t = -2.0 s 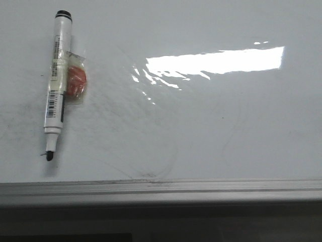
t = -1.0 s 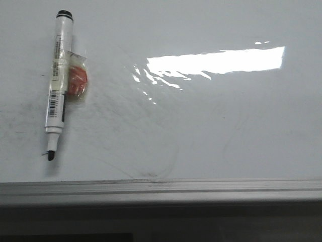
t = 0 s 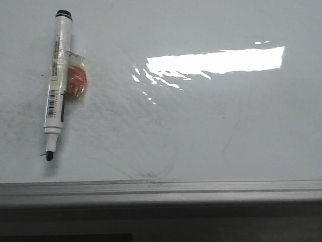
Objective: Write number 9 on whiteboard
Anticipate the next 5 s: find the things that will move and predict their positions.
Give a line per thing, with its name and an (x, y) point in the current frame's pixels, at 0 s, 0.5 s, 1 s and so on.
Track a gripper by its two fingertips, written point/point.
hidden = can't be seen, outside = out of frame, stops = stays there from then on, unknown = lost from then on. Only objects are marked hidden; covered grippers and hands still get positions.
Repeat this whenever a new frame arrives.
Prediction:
white marker with taped red magnet: (59, 83) (59, 83) (59, 83) (59, 83) (59, 83) (61, 83) (72, 81) (83, 71) (100, 79) (108, 85) (118, 65)
left gripper: outside outside outside outside (27, 75)/(13, 76) (64, 113)/(56, 111) (74, 118)/(66, 114) (83, 113)/(72, 107) (93, 130)/(83, 112) (98, 141)/(89, 117) outside
right gripper: outside outside outside outside outside outside outside (310, 81)/(321, 83) (175, 53)/(216, 55) (109, 37)/(153, 40) outside

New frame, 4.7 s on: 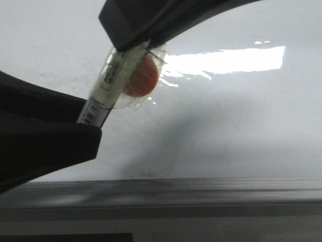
white marker with taped red magnet: (109, 85) (125, 52) (140, 18) (167, 36) (161, 51) (118, 41) (94, 46) (62, 50) (36, 76) (37, 81) (38, 85)
left gripper: (99, 143)/(91, 117) outside outside outside outside (75, 90)/(59, 68) (97, 98)/(82, 81) (66, 94)/(54, 86) (44, 104)/(28, 112) (45, 96)/(26, 109) (40, 79)/(21, 99)
right gripper: (110, 35)/(146, 38) outside outside outside (160, 16)/(186, 17) (120, 0)/(149, 0) (119, 2)/(149, 0) (141, 7)/(168, 0) (148, 9)/(176, 0) (145, 6)/(175, 0) (142, 4)/(174, 0)

